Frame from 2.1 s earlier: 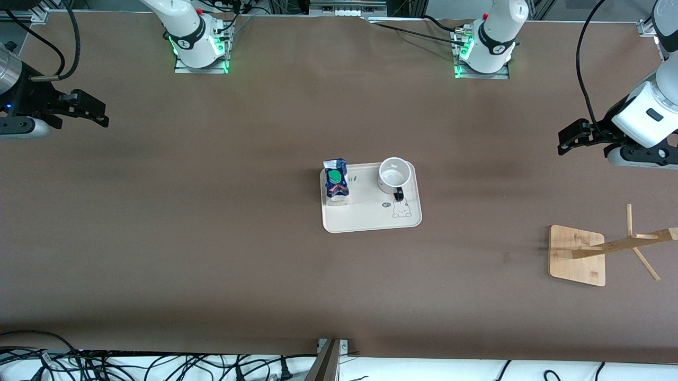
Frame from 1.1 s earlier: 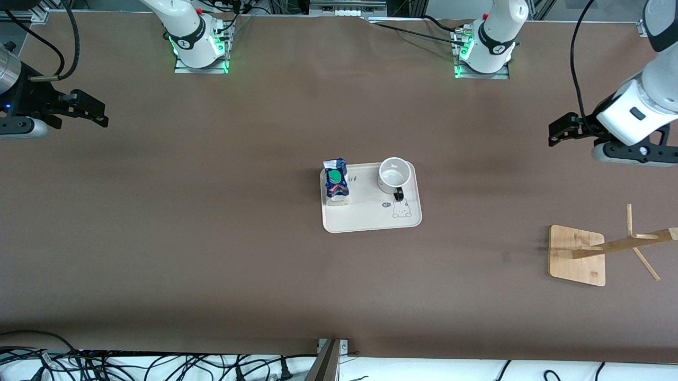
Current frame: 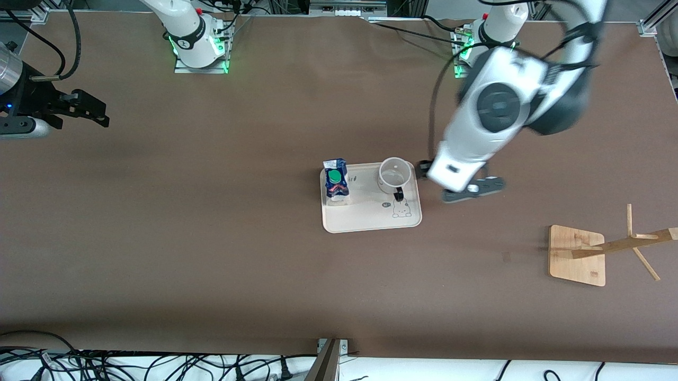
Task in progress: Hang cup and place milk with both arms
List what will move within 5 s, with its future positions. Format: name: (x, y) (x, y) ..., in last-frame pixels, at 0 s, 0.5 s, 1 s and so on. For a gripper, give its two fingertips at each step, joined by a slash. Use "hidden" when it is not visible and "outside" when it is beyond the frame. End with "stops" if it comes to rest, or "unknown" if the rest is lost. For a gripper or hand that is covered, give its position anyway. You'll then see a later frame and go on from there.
white smiley mug: (394, 176) (394, 176) (394, 176) (398, 176) (410, 178) hidden (604, 215) (619, 221) (620, 224) (619, 237) (620, 240)
robot's left gripper: (424, 177)/(459, 168) (372, 179)/(400, 169) (373, 178)/(389, 173) (377, 175)/(379, 174) (409, 182)/(411, 181) (527, 196)/(529, 195) (583, 201)/(586, 201) (605, 210)/(609, 210) (613, 210)/(617, 210) (613, 207)/(632, 207) (584, 186)/(630, 188)
robot's right gripper: (63, 125)/(106, 124) (63, 125)/(106, 124) (63, 125)/(106, 124) (63, 125)/(106, 124) (67, 126)/(110, 124) (148, 141)/(187, 132) (264, 160)/(298, 157) (318, 163)/(351, 162) (320, 171)/(352, 169) (325, 174)/(343, 173) (324, 176)/(339, 175)

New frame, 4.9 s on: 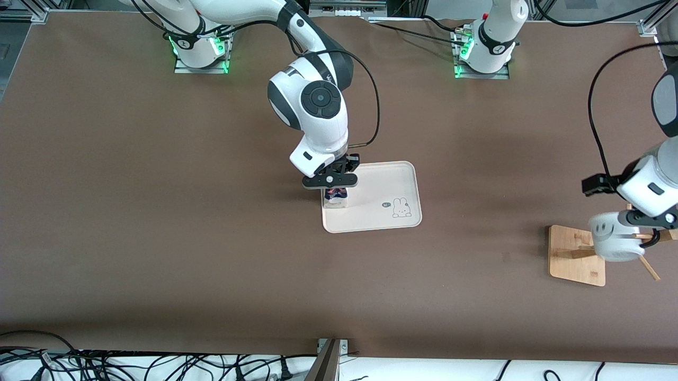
blue and white milk carton: (335, 184) (314, 188) (252, 198) (190, 192) (172, 189) stops
robot's left gripper: (590, 193)/(634, 195) (571, 172)/(616, 175) (573, 170)/(619, 169) (565, 154)/(611, 154) stops
robot's right gripper: (325, 175)/(340, 175) (303, 176)/(320, 176) (233, 188)/(251, 186) (164, 184)/(182, 182) (144, 178)/(161, 176) (146, 181)/(163, 180) (147, 185)/(165, 184) (136, 185)/(169, 182) (119, 168)/(156, 163) (87, 150)/(128, 144) (89, 141)/(129, 137)

